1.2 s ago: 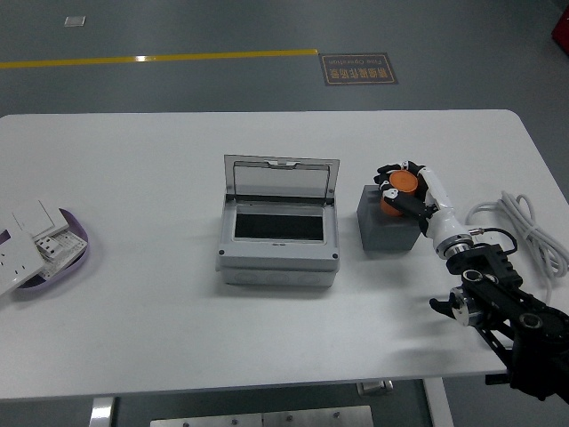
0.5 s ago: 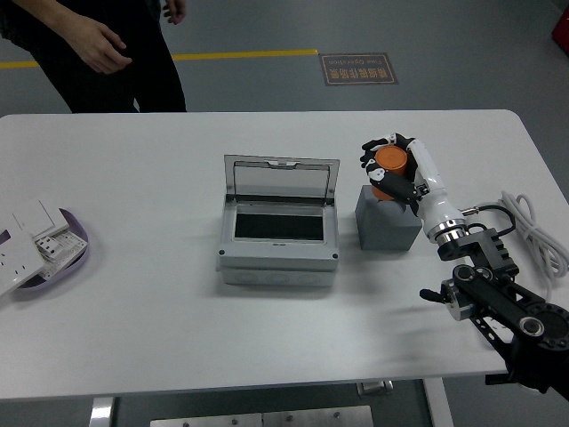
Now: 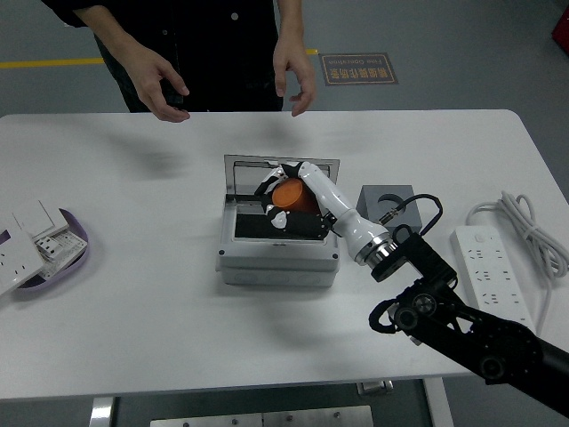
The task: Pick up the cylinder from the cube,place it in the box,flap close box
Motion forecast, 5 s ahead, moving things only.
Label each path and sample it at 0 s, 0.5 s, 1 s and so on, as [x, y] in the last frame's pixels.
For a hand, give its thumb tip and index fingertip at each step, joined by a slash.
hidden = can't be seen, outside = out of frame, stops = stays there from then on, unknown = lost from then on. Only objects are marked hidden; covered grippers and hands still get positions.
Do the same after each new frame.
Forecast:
orange cylinder: [296, 198] [279, 213] [275, 221] [278, 222] [288, 223] [289, 223] [289, 223] [289, 223] hidden hidden hidden
tinted transparent box lid: [281, 178] [280, 178] [280, 178] [280, 178] [280, 179] [279, 181] [279, 188] [280, 207] [281, 220] stops
black and white robot hand: [269, 209]/[256, 193] [252, 227]/[241, 207] [245, 234]/[240, 212] [236, 231]/[236, 207] [235, 203]/[237, 178] [238, 155]/[241, 131] [255, 181]/[256, 160] [261, 215]/[259, 193] [288, 203]/[285, 184] [362, 168]/[354, 142] [423, 154]/[413, 121]
human hand on the left: [188, 93]/[189, 117] [230, 136]/[215, 170] [247, 156]/[224, 196] [246, 157]/[225, 196] [245, 156]/[225, 196] [245, 155]/[225, 196] [246, 163]/[224, 197] [225, 146]/[205, 181] [106, 107]/[92, 126] outside outside
human hand on the right: [280, 95]/[293, 115] [301, 142]/[327, 176] [309, 159]/[337, 199] [309, 157]/[337, 199] [309, 157]/[337, 198] [311, 156]/[338, 199] [311, 159]/[342, 197] [298, 150]/[326, 176] [277, 133]/[293, 152] outside outside

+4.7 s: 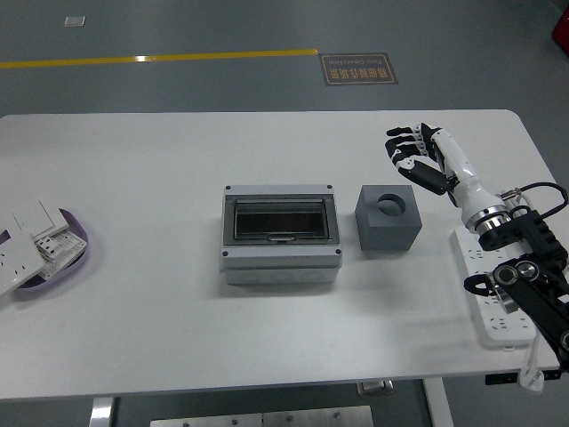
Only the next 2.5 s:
black and white robot hand: [398, 166]/[387, 133] [440, 146]/[431, 113] [436, 148]/[435, 112] [435, 148]/[437, 113] [432, 149]/[433, 118] [436, 145]/[435, 118]

